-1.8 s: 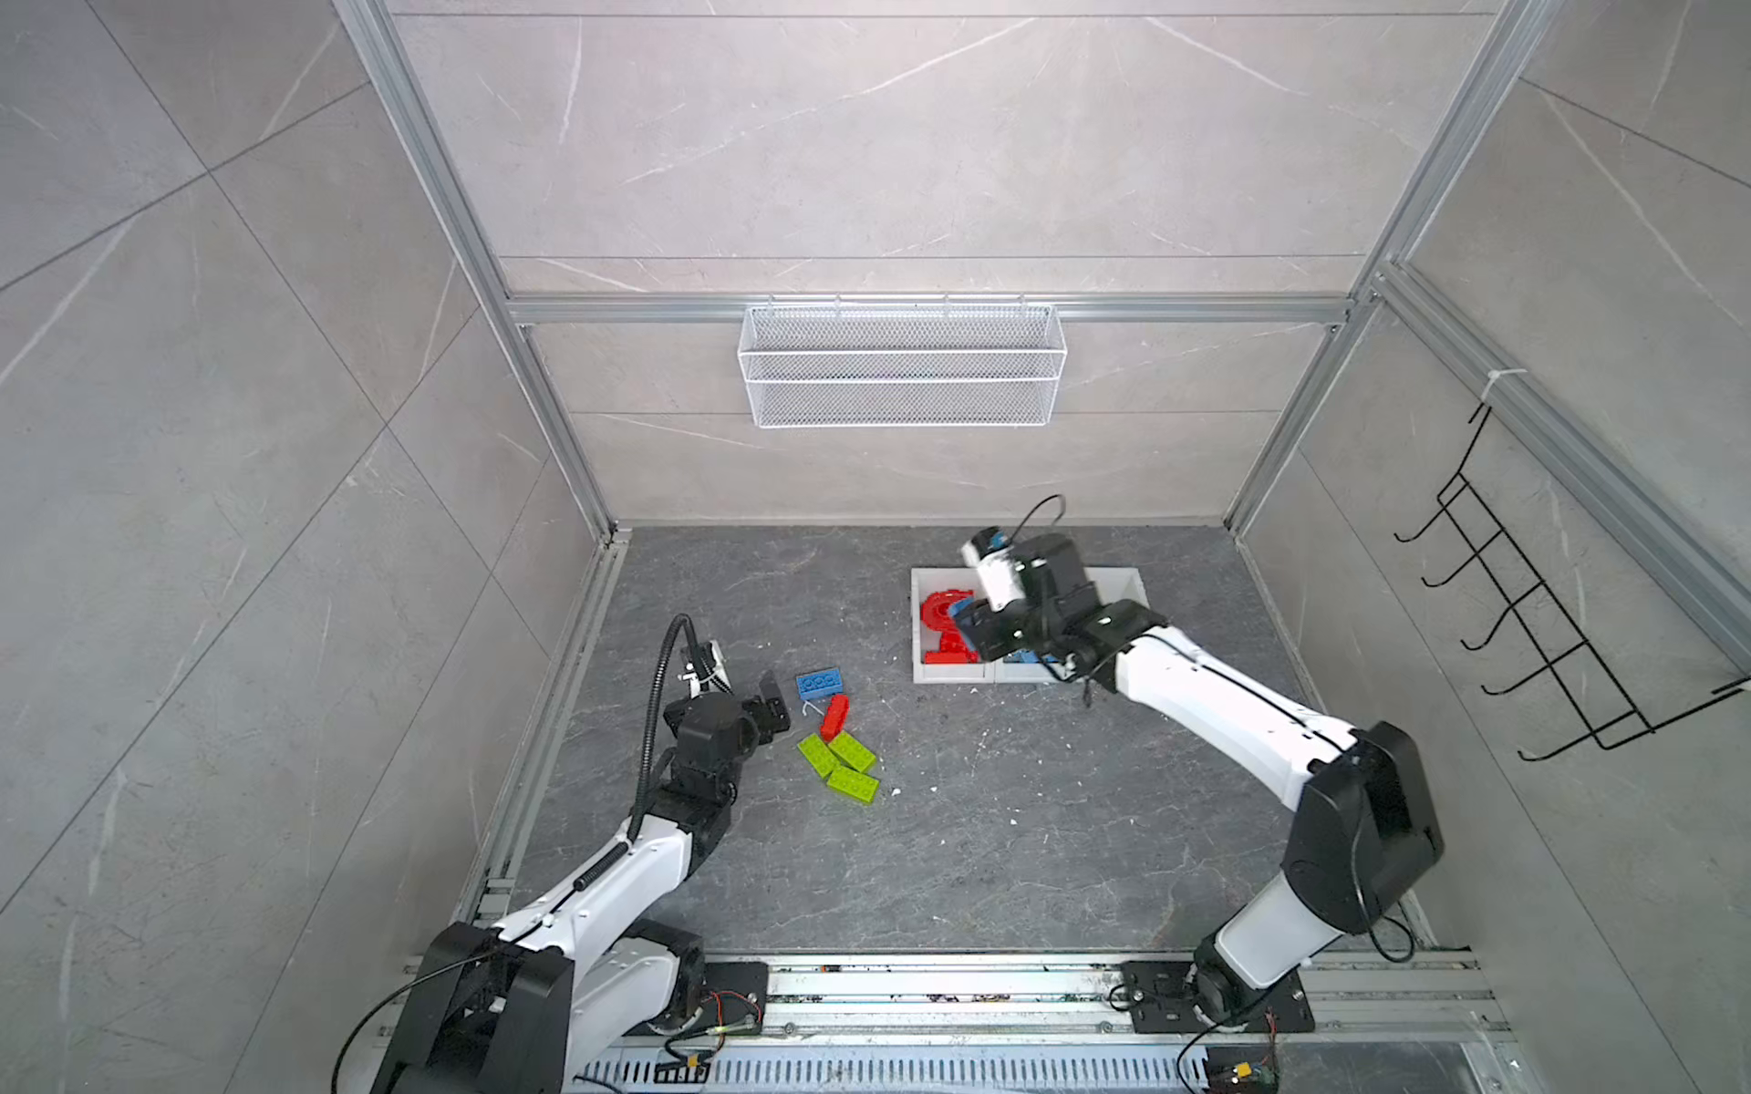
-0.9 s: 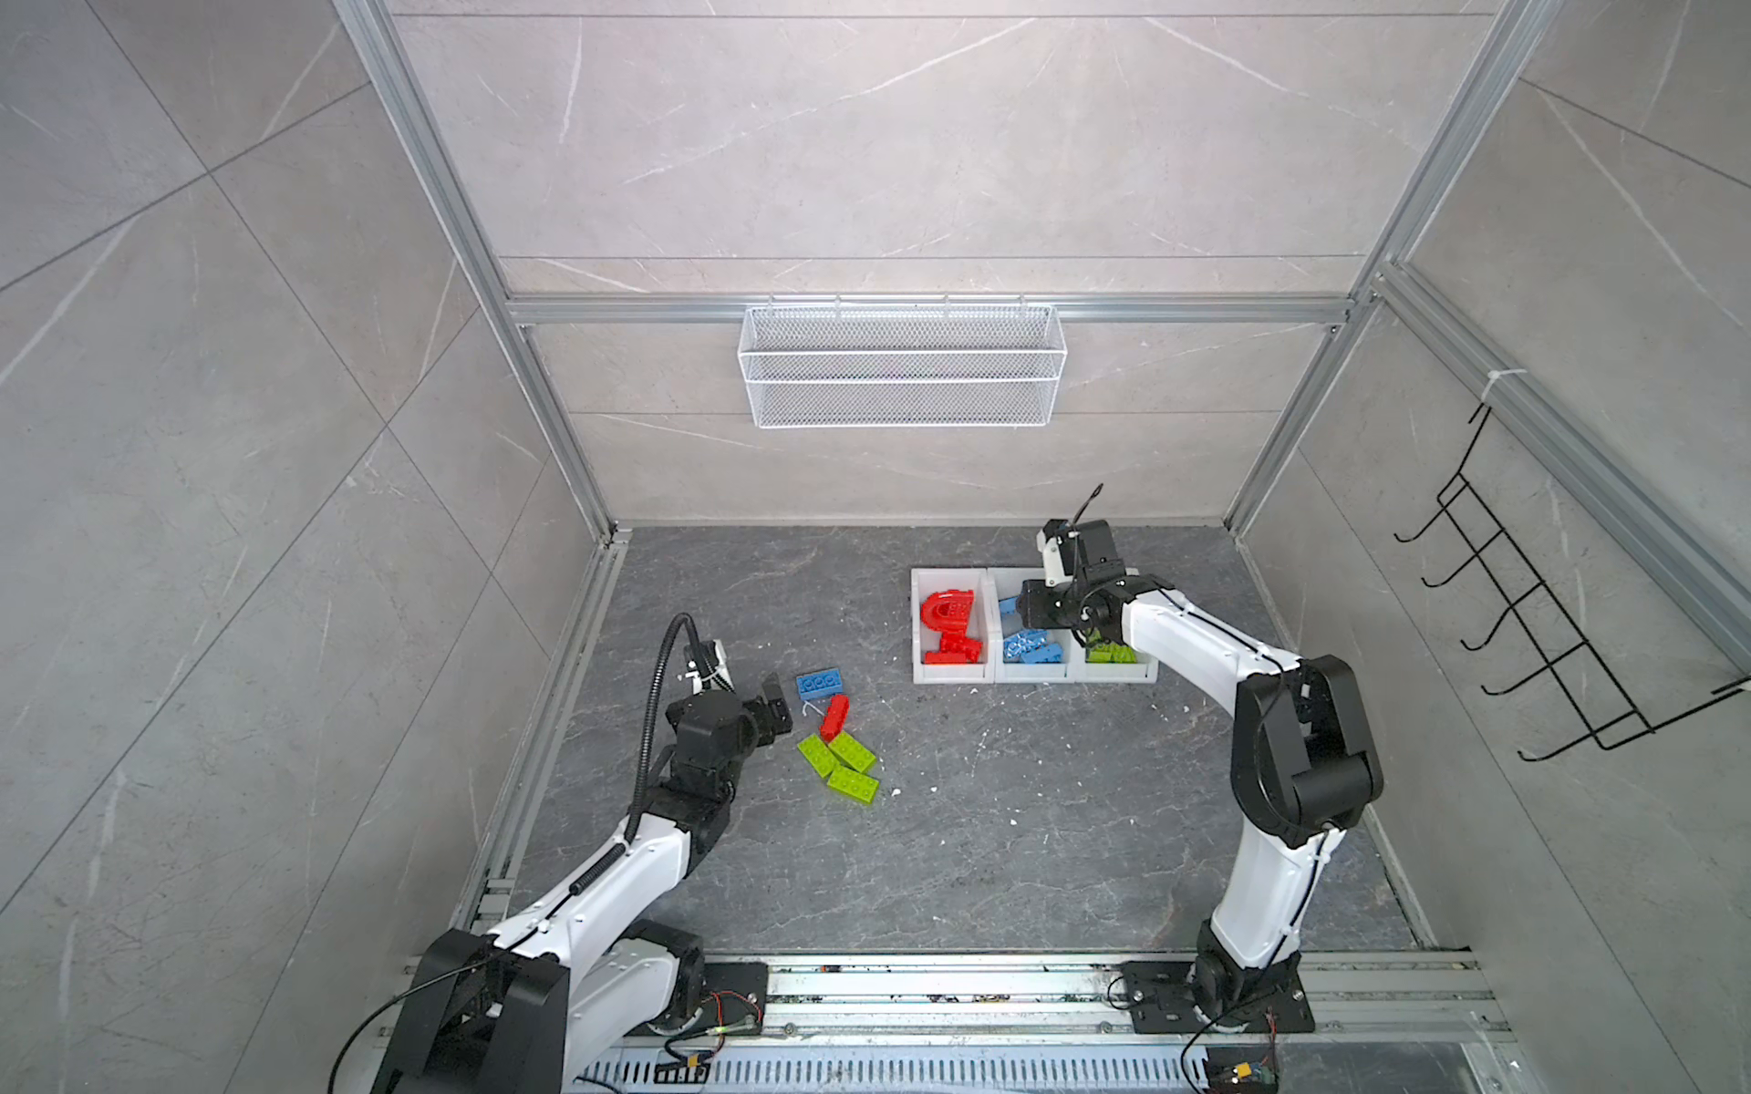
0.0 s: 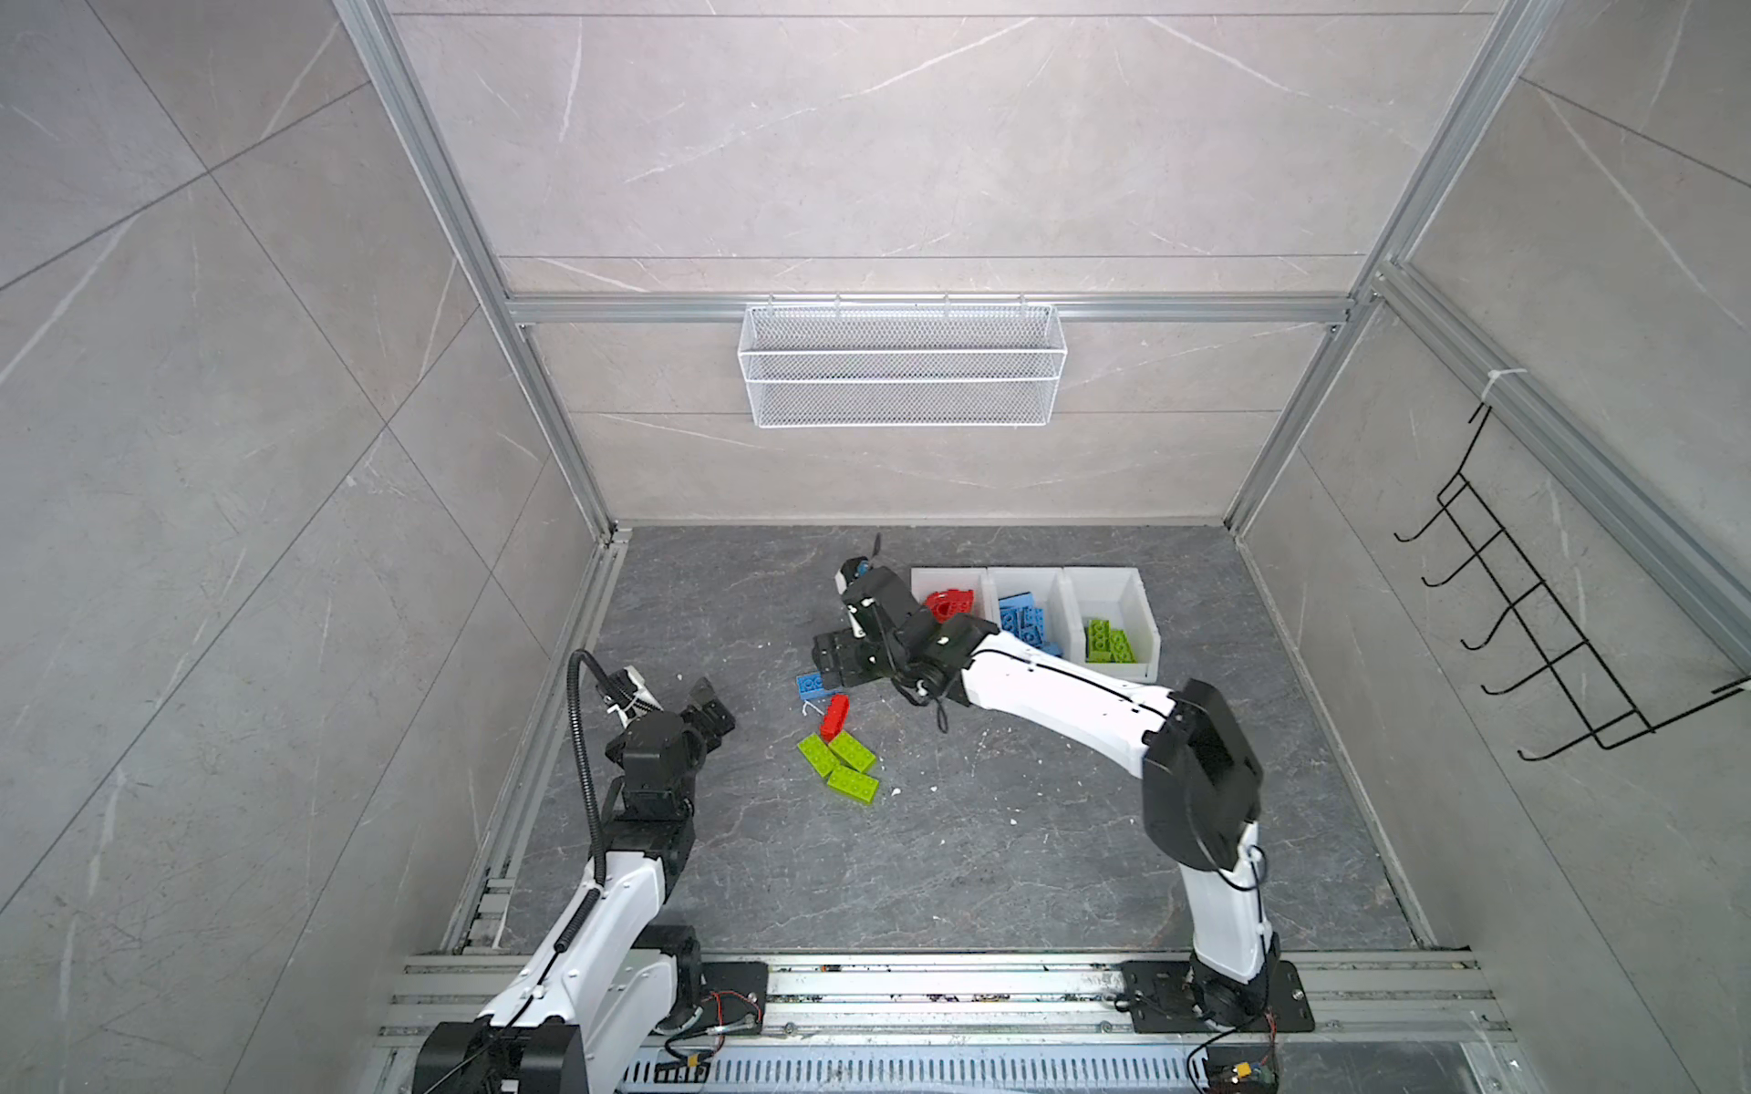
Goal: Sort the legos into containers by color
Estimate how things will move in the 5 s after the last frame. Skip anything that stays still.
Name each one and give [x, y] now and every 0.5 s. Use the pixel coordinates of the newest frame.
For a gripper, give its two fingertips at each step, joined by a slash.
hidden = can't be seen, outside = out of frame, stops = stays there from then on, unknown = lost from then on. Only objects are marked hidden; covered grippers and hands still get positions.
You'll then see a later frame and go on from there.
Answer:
blue lego brick: [818, 684] hidden hidden hidden hidden [1015, 610] stops
robot's right gripper: [816, 656]/[872, 641] [782, 680]/[840, 660] [796, 695]/[849, 676] [804, 687]/[843, 674] [885, 659]/[926, 652] [1008, 601]/[1048, 606] [1003, 600]/[1051, 609] [978, 603]/[1026, 606] [834, 728]/[875, 722] [807, 726]/[846, 722] [802, 722]/[837, 718]

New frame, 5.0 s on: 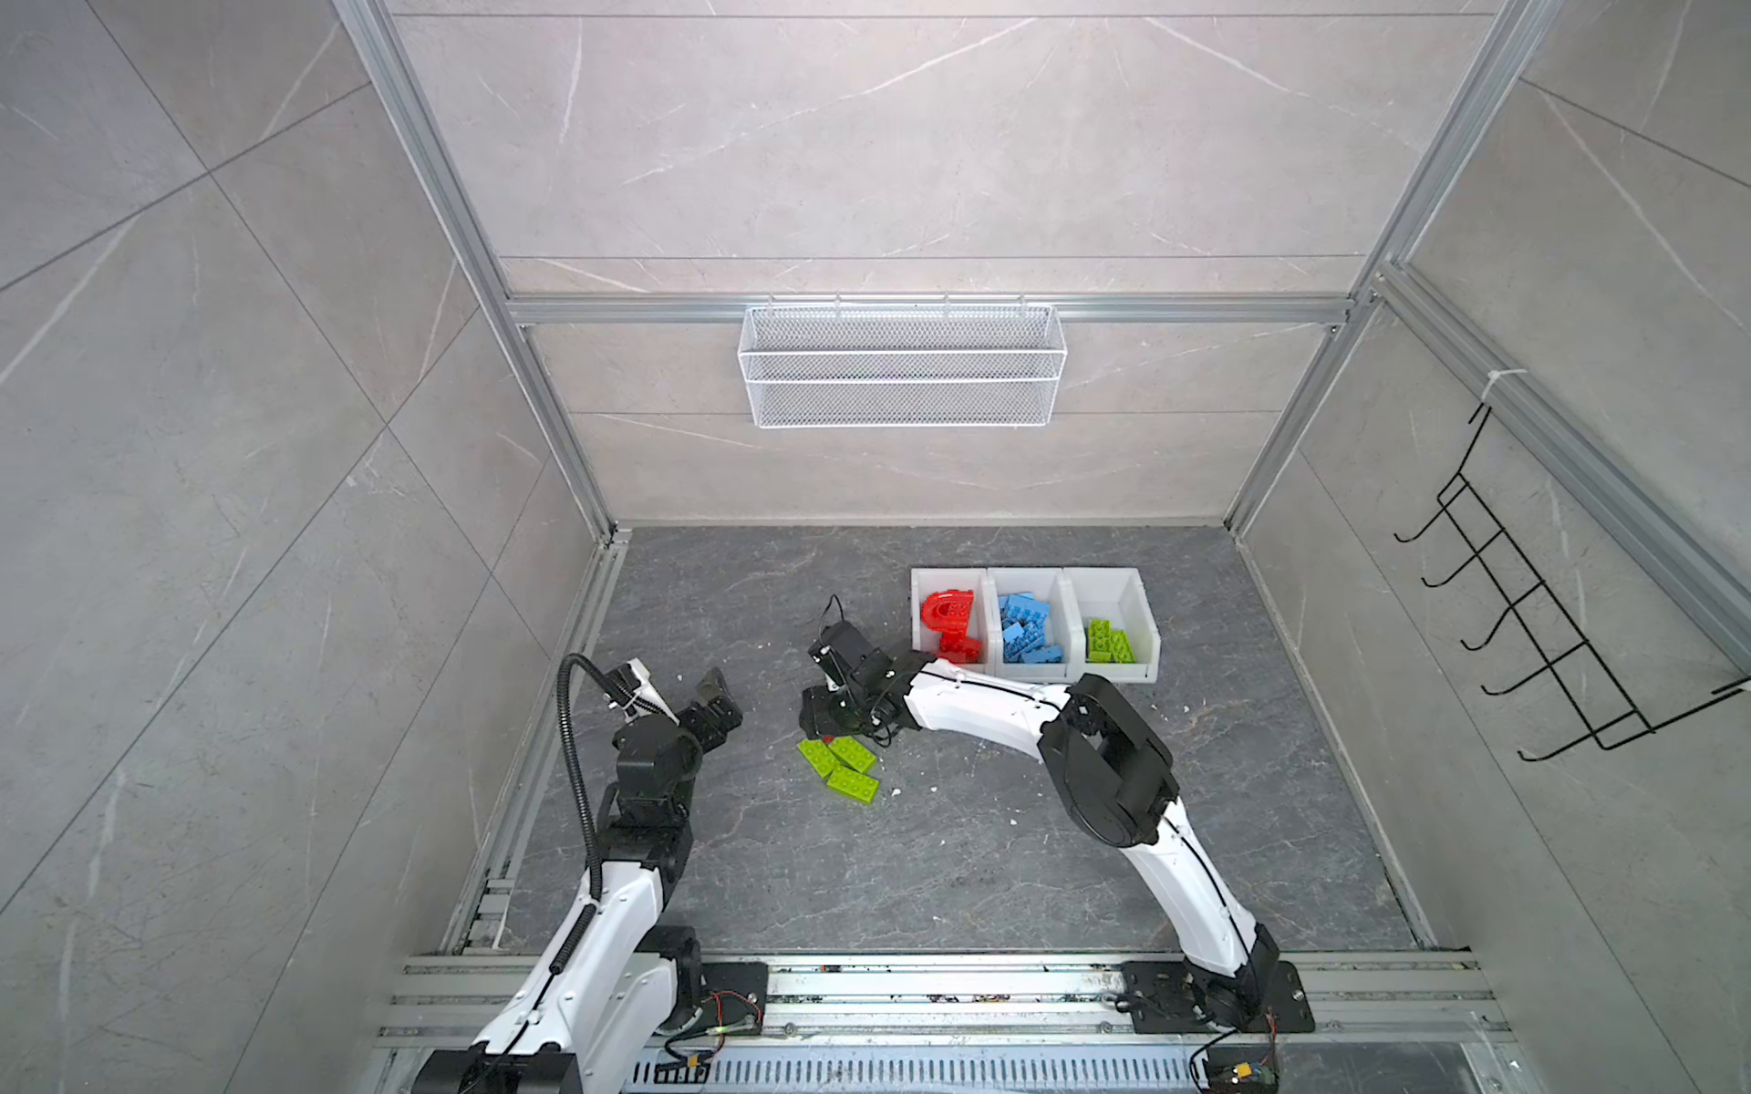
red lego brick: hidden hidden [854, 688] [902, 620] [944, 602] [955, 624] stops
robot's right gripper: [802, 722]/[837, 718] [814, 714]/[833, 711] [812, 699]/[826, 698] [905, 609]/[919, 611] [932, 600]/[947, 602] [934, 589]/[971, 590] [864, 736]/[902, 711] [836, 767]/[871, 737] [844, 756]/[874, 734] [861, 736]/[900, 713] [855, 750]/[885, 731]

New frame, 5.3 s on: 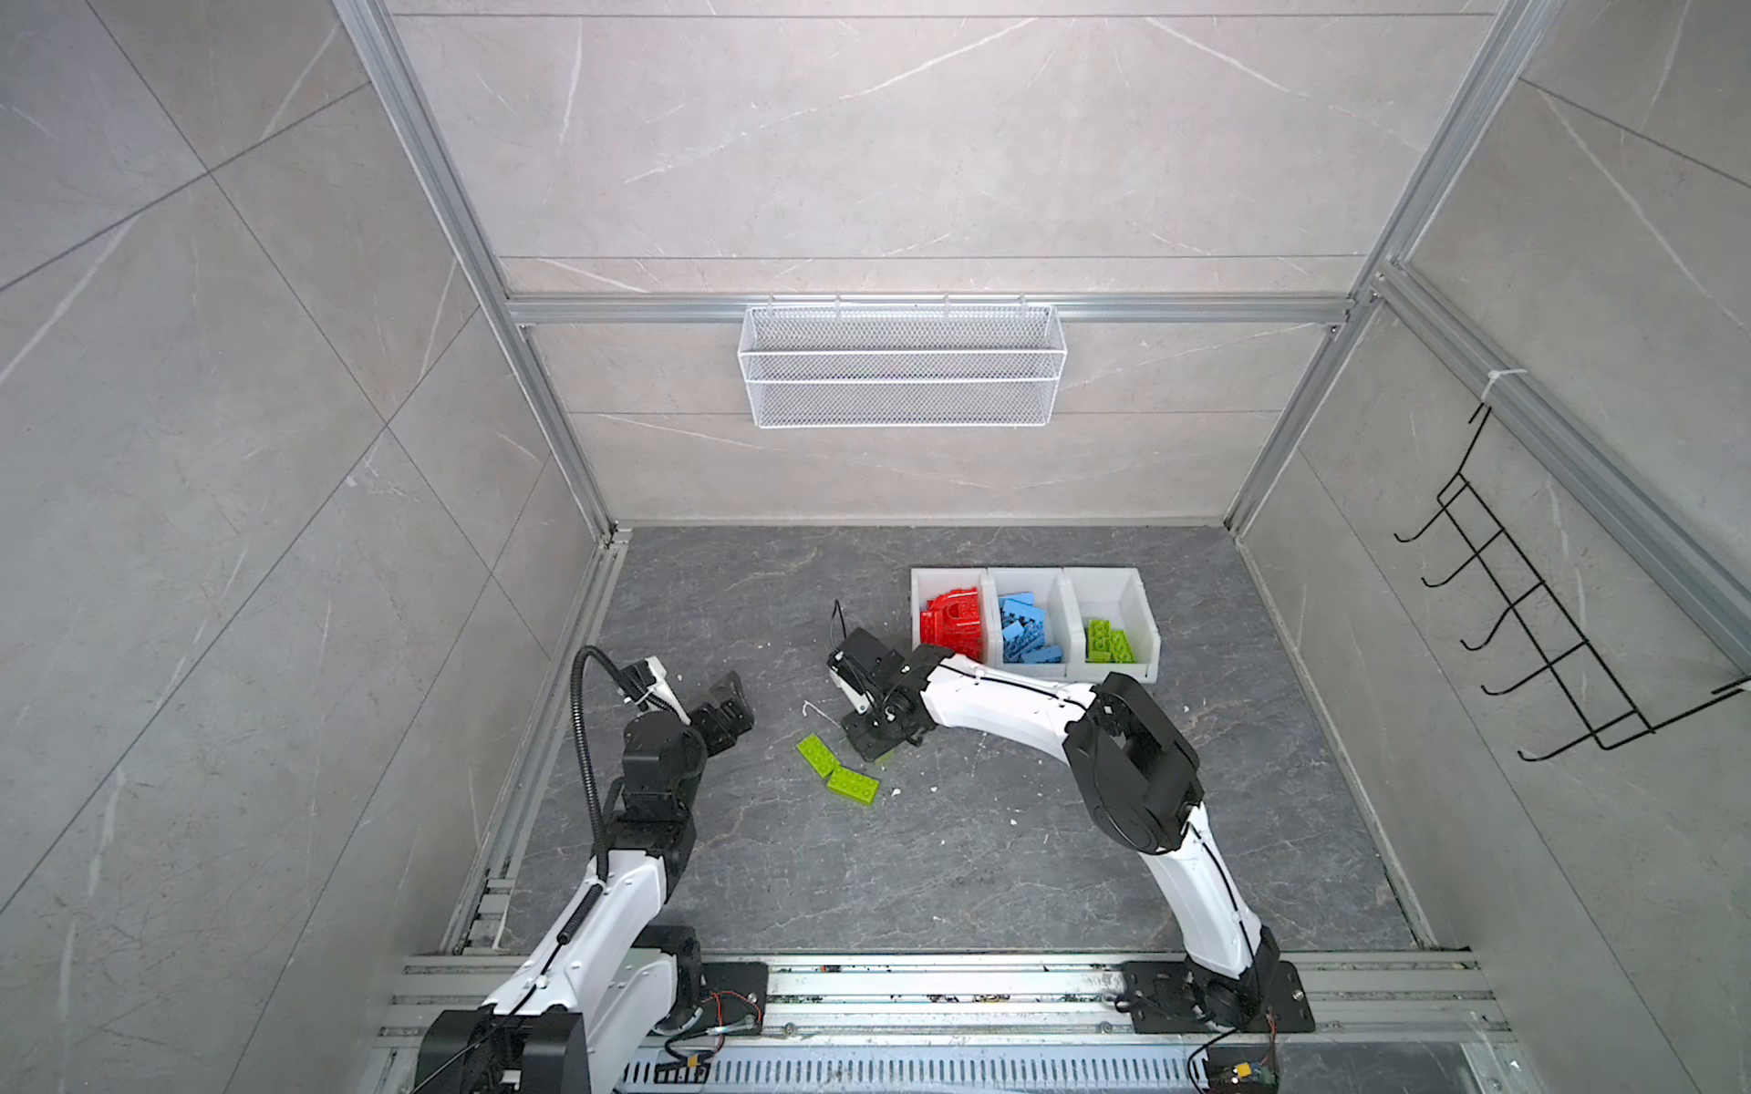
green lego brick: [854, 785] [854, 785] [854, 785] [854, 785] [854, 785] [854, 785] hidden hidden [875, 771] [980, 703] [1062, 636]
robot's right gripper: [861, 744]/[880, 732] [929, 688]/[948, 681] [1093, 611]/[1114, 614] [1091, 600]/[1122, 605] [1045, 615]/[1086, 611] [876, 802]/[905, 763] [841, 795]/[867, 760] [845, 803]/[862, 777] [880, 793]/[894, 775] [973, 720]/[991, 713] [1083, 631]/[1103, 635]

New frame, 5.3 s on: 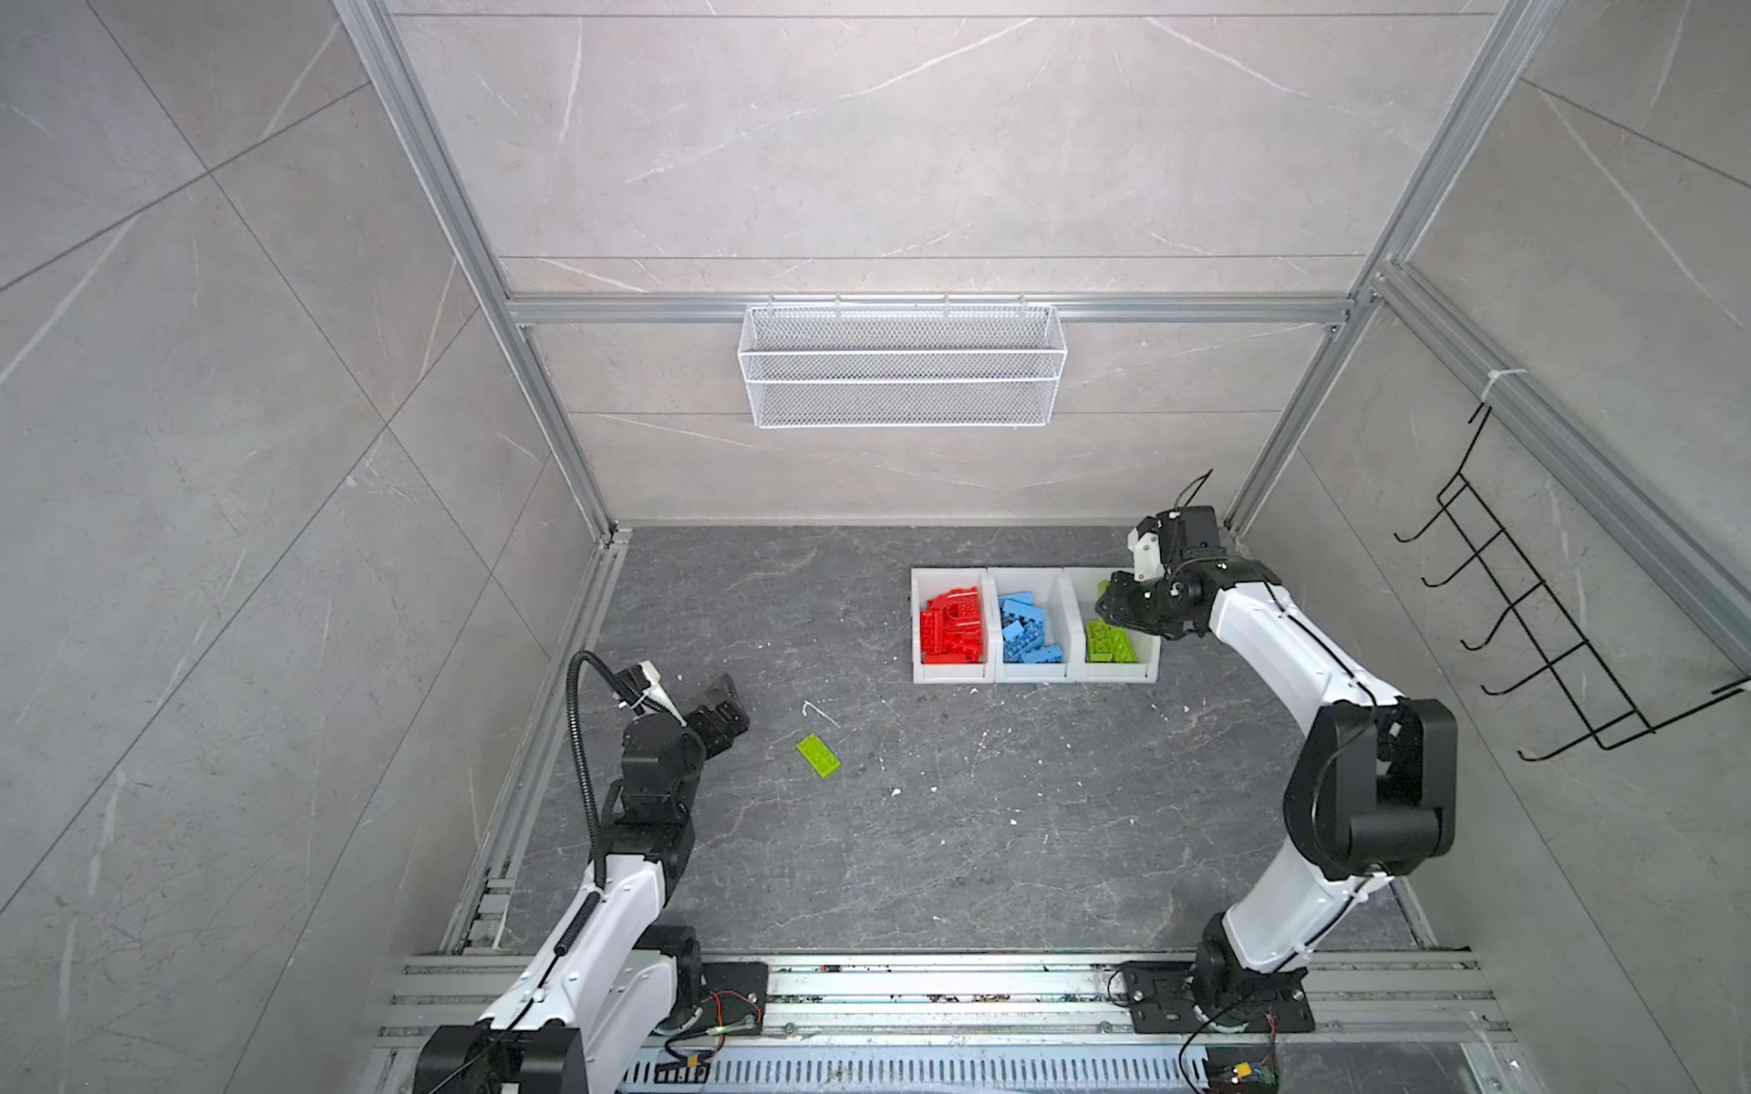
green lego brick: [818, 755] [818, 755] [818, 755] [818, 755] hidden hidden hidden [1020, 610] [1100, 611] [1103, 628] [1104, 631]
robot's left gripper: [669, 711]/[728, 680] [673, 712]/[731, 681] [667, 711]/[725, 678] [662, 719]/[717, 681] [657, 718]/[710, 679] [657, 717]/[710, 679] [665, 715]/[718, 679] [682, 713]/[735, 682] [680, 710]/[736, 680] [649, 678]/[713, 648] [667, 693]/[730, 667]
robot's right gripper: [1099, 608]/[1119, 613] [1089, 608]/[1124, 615] [1003, 605]/[1044, 600] [821, 754]/[857, 729] [808, 768]/[839, 742] [813, 771]/[833, 754] [843, 758]/[860, 747] [1024, 608]/[1043, 610] [1099, 613]/[1118, 618] [1113, 609]/[1133, 613] [1107, 606]/[1140, 613]

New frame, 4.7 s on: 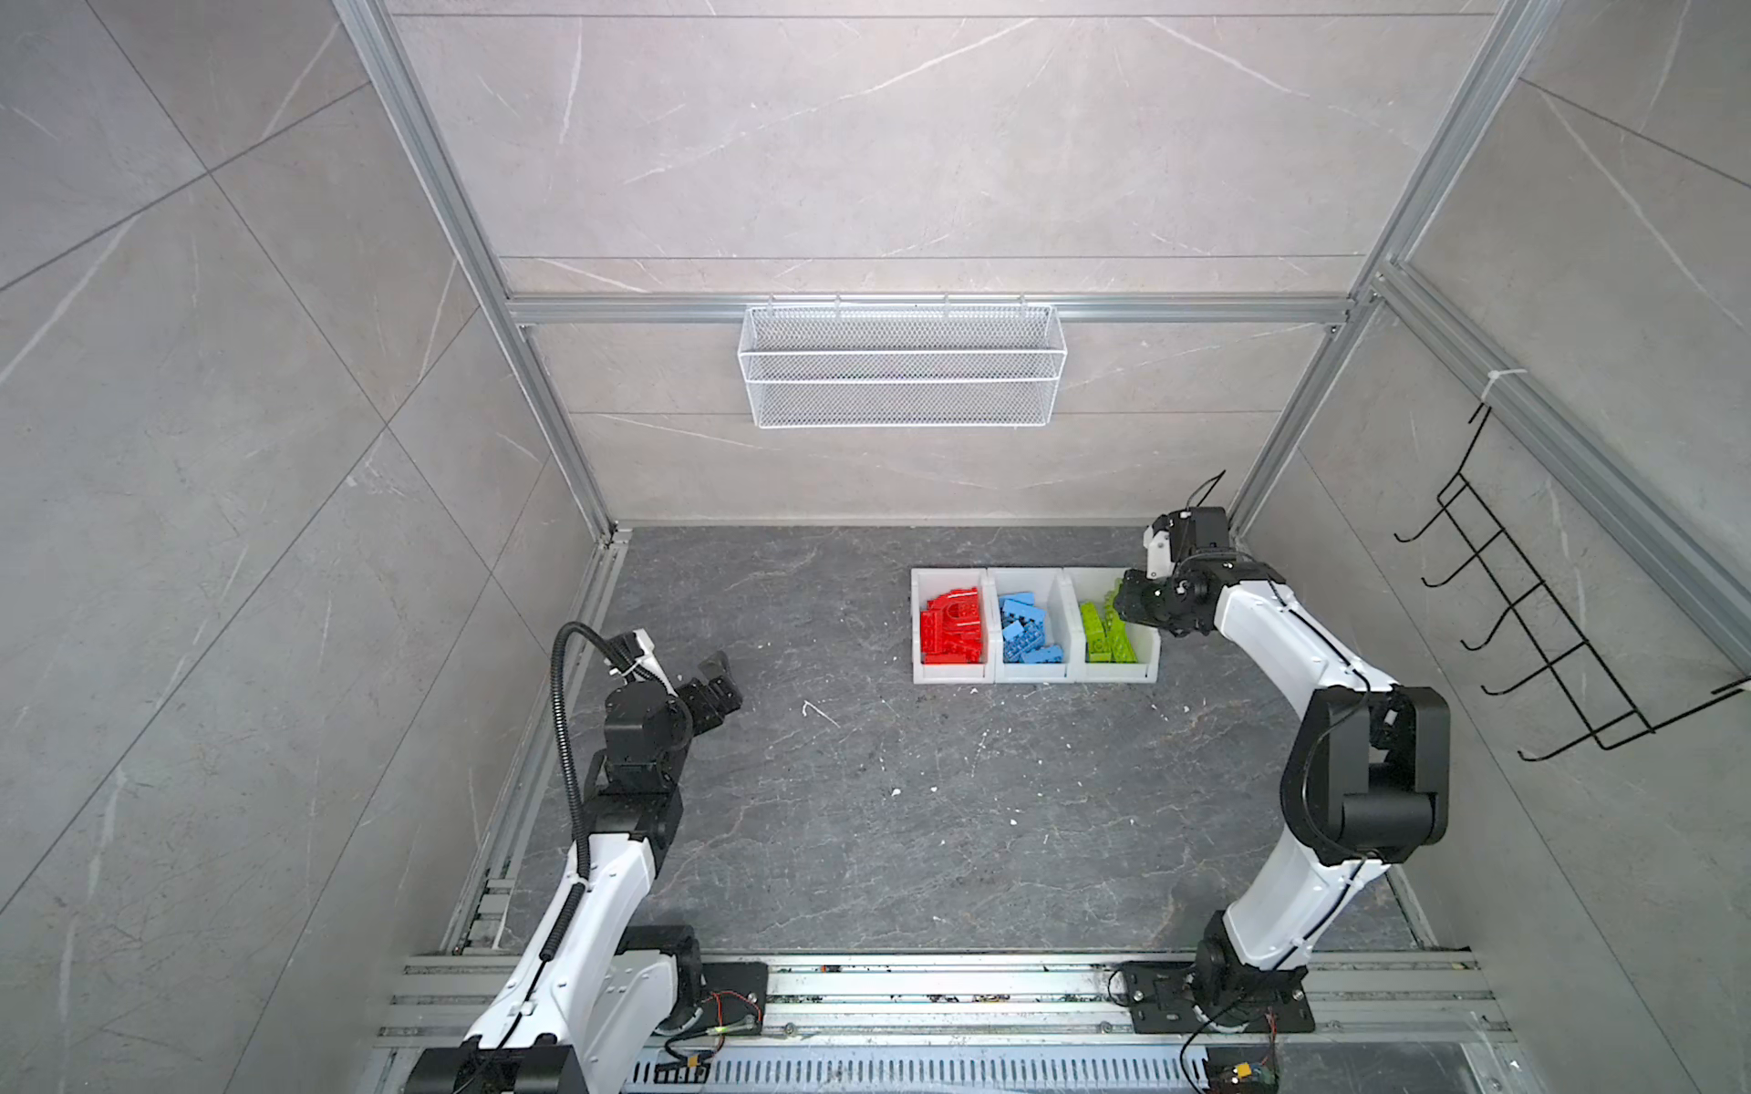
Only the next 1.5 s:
robot's left gripper: [659, 685]/[723, 657] [666, 703]/[729, 675] [637, 717]/[707, 696] [655, 704]/[723, 693]
robot's right gripper: [1116, 604]/[1136, 609] [1104, 602]/[1145, 610] [1136, 652]/[1195, 663] [1116, 675]/[1179, 681]

